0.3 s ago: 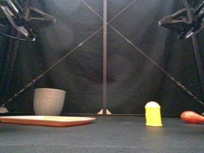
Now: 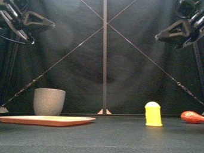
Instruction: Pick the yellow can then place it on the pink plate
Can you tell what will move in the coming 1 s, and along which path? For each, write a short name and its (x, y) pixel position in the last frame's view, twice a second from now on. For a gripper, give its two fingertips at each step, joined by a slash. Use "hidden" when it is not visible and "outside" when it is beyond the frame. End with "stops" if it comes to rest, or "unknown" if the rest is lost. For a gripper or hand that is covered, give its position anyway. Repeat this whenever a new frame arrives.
right gripper: (156, 37)/(157, 39) (145, 64)/(146, 65) (146, 67)/(142, 78)

